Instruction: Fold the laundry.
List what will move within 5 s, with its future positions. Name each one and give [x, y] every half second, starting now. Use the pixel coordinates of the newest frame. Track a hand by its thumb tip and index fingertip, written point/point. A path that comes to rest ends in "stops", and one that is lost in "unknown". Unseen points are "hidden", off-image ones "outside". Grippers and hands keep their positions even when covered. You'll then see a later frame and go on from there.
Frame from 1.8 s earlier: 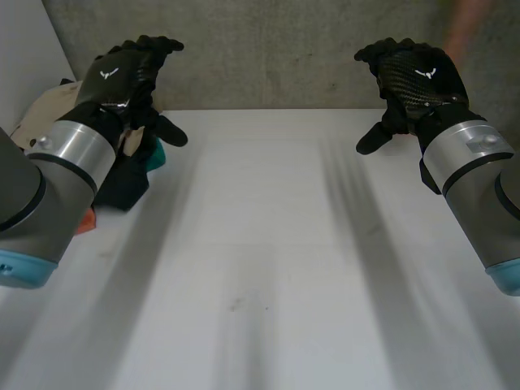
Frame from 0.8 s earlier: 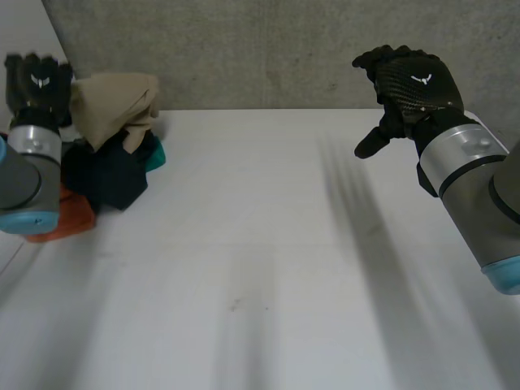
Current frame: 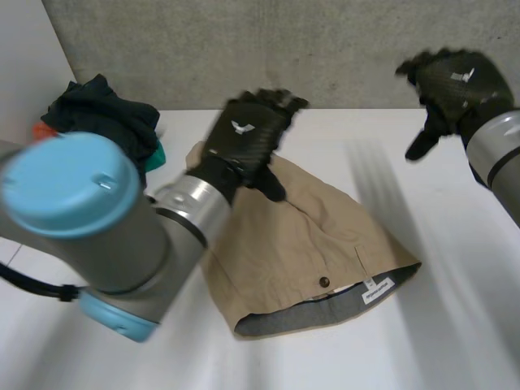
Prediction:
khaki shorts: [290, 250] [290, 250] [296, 237] [310, 223] [303, 223] [301, 221] [301, 218] [301, 215] [302, 208] [297, 207] [296, 115]
left robot hand: [282, 197]/[306, 104] [176, 203]/[197, 141] [189, 196]/[205, 161] [211, 252]/[234, 186] [187, 259]/[211, 187] [180, 263]/[202, 198] [181, 270]/[202, 214] [182, 277]/[201, 229] [181, 251]/[197, 212] [178, 200]/[195, 161] outside
right robot hand: [409, 158]/[397, 71] [392, 276]/[375, 214] [395, 212]/[383, 168] [377, 163]/[365, 105] [409, 247]/[382, 178] [411, 261]/[386, 201] [403, 249]/[385, 203] [395, 237]/[384, 206] [394, 224]/[386, 199] [410, 199]/[392, 169] [430, 84]/[417, 62]

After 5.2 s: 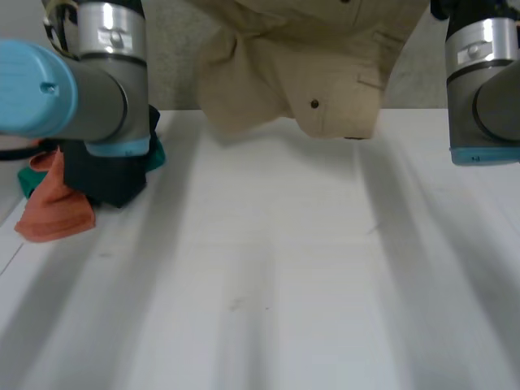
khaki shorts: [297, 53] [280, 177] [283, 220] [278, 250] [272, 255] [269, 259] [269, 265] [273, 270] [276, 276] [275, 268] [280, 236]
left robot hand: outside [188, 214]/[206, 165] [176, 253]/[209, 189] [179, 234]/[214, 170] [198, 205]/[221, 166] [186, 213]/[201, 180] [174, 253]/[191, 214] [161, 316]/[184, 265] [148, 379]/[176, 316] [157, 337]/[181, 283] [173, 236]/[192, 188]
right robot hand: [439, 15]/[432, 0] [392, 200]/[372, 159] [408, 257]/[376, 215] [415, 289]/[377, 245] [415, 294]/[376, 248] [415, 297]/[377, 251] [416, 296]/[379, 248] [420, 294]/[385, 239] [424, 292]/[392, 231] [410, 328]/[375, 278] [397, 262]/[373, 221]

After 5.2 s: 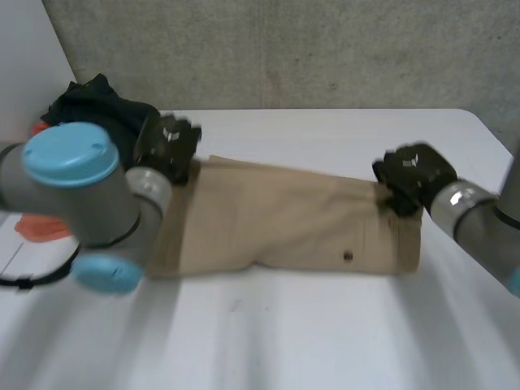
khaki shorts: [284, 218] [294, 199] [297, 199] [296, 207] [296, 218] [296, 224] [296, 224] [296, 224] [295, 223] [305, 210] [394, 188]
left robot hand: [182, 179]/[198, 134] [205, 148]/[219, 86] [204, 201]/[217, 130] [201, 196]/[214, 121] [200, 174]/[211, 95] [225, 195]/[239, 121] [258, 239]/[279, 174] [258, 219]/[295, 142] [268, 208]/[326, 117] [267, 210]/[324, 120] [269, 213]/[325, 124]
right robot hand: [393, 208]/[376, 171] [393, 168]/[377, 110] [391, 232]/[380, 189] [355, 245]/[333, 199] [310, 239]/[274, 184] [304, 237]/[269, 177] [341, 227]/[320, 167] [352, 233]/[337, 169] [345, 258]/[341, 206] [344, 221]/[342, 191] outside

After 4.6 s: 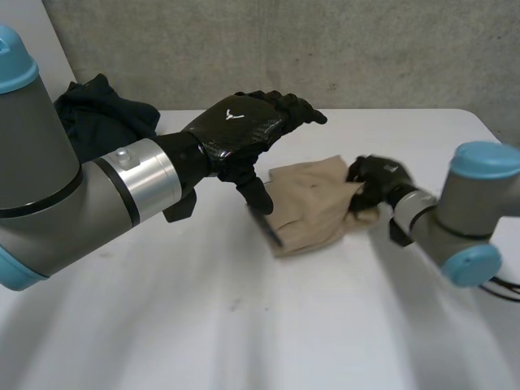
khaki shorts: [311, 205] [414, 183] [478, 172] stops
dark navy shorts: [104, 138] [104, 138] [104, 138] [104, 138] [104, 137] [112, 124] [171, 118] [271, 251] stops
left robot hand: [267, 210]/[324, 121] [269, 213]/[326, 125] [270, 219]/[327, 130] [197, 174]/[242, 98] [92, 116]/[115, 68] [102, 150]/[112, 119] outside [240, 201]/[285, 123] [174, 280]/[189, 201] [206, 280]/[218, 198] [218, 250]/[227, 199]
right robot hand: [352, 207]/[349, 178] outside outside outside [366, 198]/[327, 130] [362, 252]/[323, 183] [392, 228]/[364, 156] [403, 213]/[379, 144] [386, 214]/[338, 169] [362, 211]/[332, 188] [389, 247]/[359, 216]

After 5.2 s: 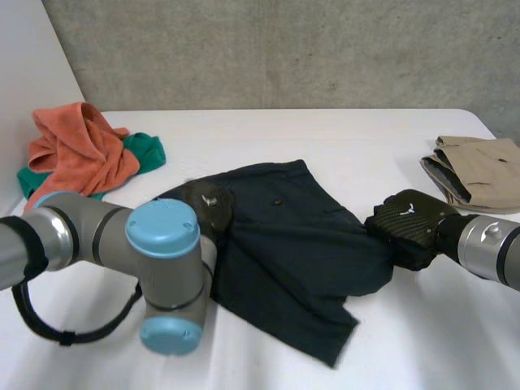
dark navy shorts: [272, 246] [251, 236] [242, 229] [242, 228] [242, 226] [242, 220] [289, 162] [328, 140] [333, 179] [331, 211] [294, 207]
left robot hand: [222, 240]/[231, 199] [203, 197]/[212, 145] [201, 263]/[212, 187] [225, 332]/[235, 274] [231, 316]/[242, 265] [224, 283]/[235, 232] outside outside outside [239, 246]/[244, 197] [213, 195]/[221, 159]
right robot hand: [398, 260]/[368, 227] [352, 254]/[326, 218] [333, 238]/[311, 201] [334, 232]/[311, 192] [337, 230]/[314, 190] [343, 220]/[321, 178] outside outside outside [302, 109]/[277, 72] [319, 143]/[294, 102]

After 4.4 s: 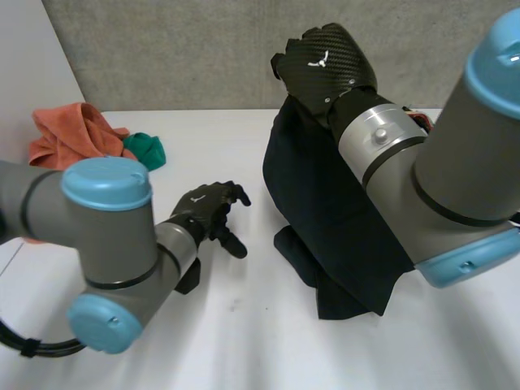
dark navy shorts: [337, 211] [300, 208] [263, 204] [243, 204] [238, 203] [241, 195] [248, 183] [255, 171] [242, 146] [250, 180] [259, 209]
left robot hand: [243, 254]/[248, 203] [217, 204]/[225, 165] [191, 153]/[202, 127] [187, 142]/[197, 102] [209, 249]/[218, 185] [212, 277]/[221, 212] [198, 212]/[207, 157] [183, 147]/[192, 102] outside [186, 83]/[184, 0] [188, 121]/[188, 45]
right robot hand: [299, 104]/[275, 67] [317, 138]/[292, 98] [334, 172]/[308, 128] [331, 211]/[306, 168] [320, 218]/[297, 177] [324, 197]/[301, 154] [334, 174]/[311, 127] [343, 151]/[321, 100] outside [329, 135]/[311, 71] [334, 152]/[316, 95]

